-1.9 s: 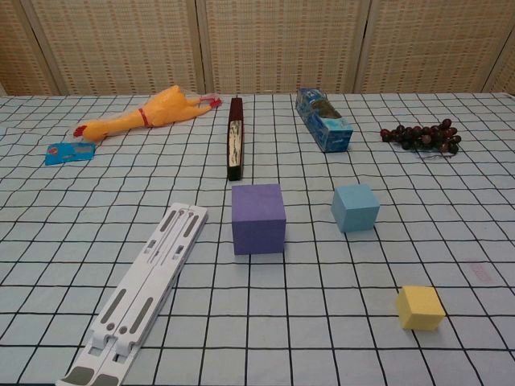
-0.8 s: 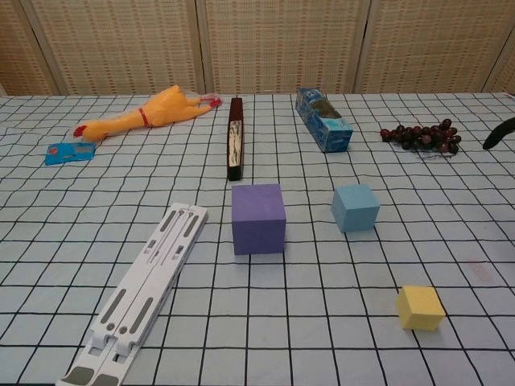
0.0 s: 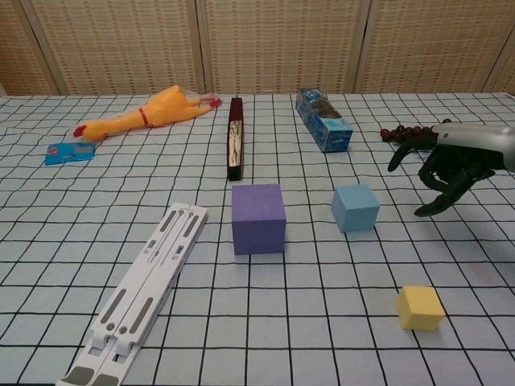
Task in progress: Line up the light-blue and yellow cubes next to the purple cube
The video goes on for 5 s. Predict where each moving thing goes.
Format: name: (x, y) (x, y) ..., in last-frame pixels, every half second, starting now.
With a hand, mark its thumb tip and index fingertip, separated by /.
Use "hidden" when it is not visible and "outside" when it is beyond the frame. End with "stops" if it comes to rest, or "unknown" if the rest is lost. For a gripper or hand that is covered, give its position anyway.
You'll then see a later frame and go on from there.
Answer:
light-blue cube: (356, 207) (356, 207) (356, 207) (355, 211) (345, 208) (324, 203) (308, 211) (297, 217) (294, 221) stops
robot hand: (416, 213)/(390, 170) (391, 219)/(365, 169) (375, 224)/(352, 165) (359, 218)/(351, 191) (345, 217)/(339, 188) (324, 211)/(319, 182) (309, 218)/(304, 189) (298, 225)/(294, 196) (295, 234)/(285, 200) (303, 233)/(286, 176) (338, 227)/(310, 177)

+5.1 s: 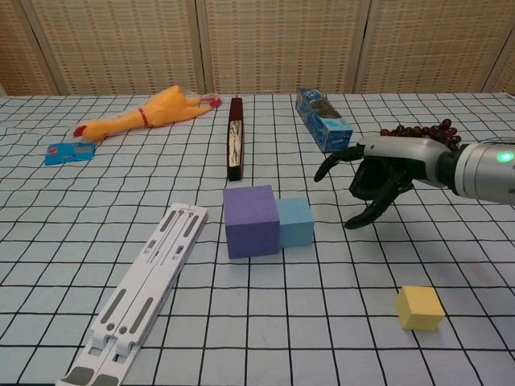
robot hand: (346, 226)/(316, 179) (332, 220)/(316, 211) (321, 227)/(307, 217) (342, 232)/(319, 205) (450, 263)/(376, 194) (499, 312)/(410, 245) (513, 343)/(430, 282) (495, 336)/(428, 284) (478, 335)/(420, 286) (465, 333)/(415, 285) (458, 339)/(414, 289)

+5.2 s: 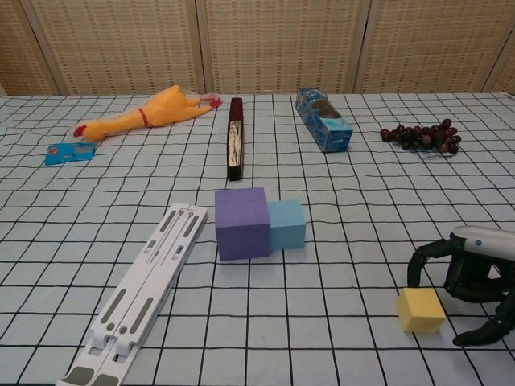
yellow cube: (421, 310) (424, 314) (424, 314) (420, 313) (421, 314) (418, 300) (400, 261) (363, 233) (348, 224) (333, 222) (323, 223)
robot hand: (455, 341)/(414, 290) (450, 338)/(421, 293) (444, 330)/(429, 294) (437, 333)/(414, 292) (432, 337)/(404, 293) (423, 323)/(405, 283) (400, 280)/(393, 244) (358, 249)/(360, 216) (341, 235)/(348, 208) (327, 233)/(335, 207) (315, 235)/(324, 208)

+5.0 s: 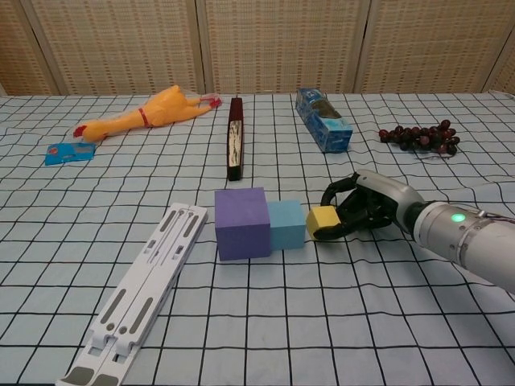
light-blue cube: (286, 225) (286, 225) (286, 225) (281, 226) (279, 226) (279, 226) (278, 226) (275, 225) stops
yellow cube: (323, 223) (327, 220) (315, 218) (311, 220) (310, 222) (311, 222) (309, 223) (304, 225) stops
purple cube: (242, 224) (242, 224) (242, 224) (237, 225) (236, 225) (236, 225) (235, 225) (232, 226) stops
robot hand: (315, 235)/(324, 208) (319, 232)/(327, 205) (308, 230)/(316, 203) (305, 234)/(310, 205) (313, 233)/(308, 199) (325, 221)/(315, 199) (329, 210)/(323, 213) (324, 214)/(318, 218) (338, 212)/(331, 210) (364, 206)/(354, 195) outside

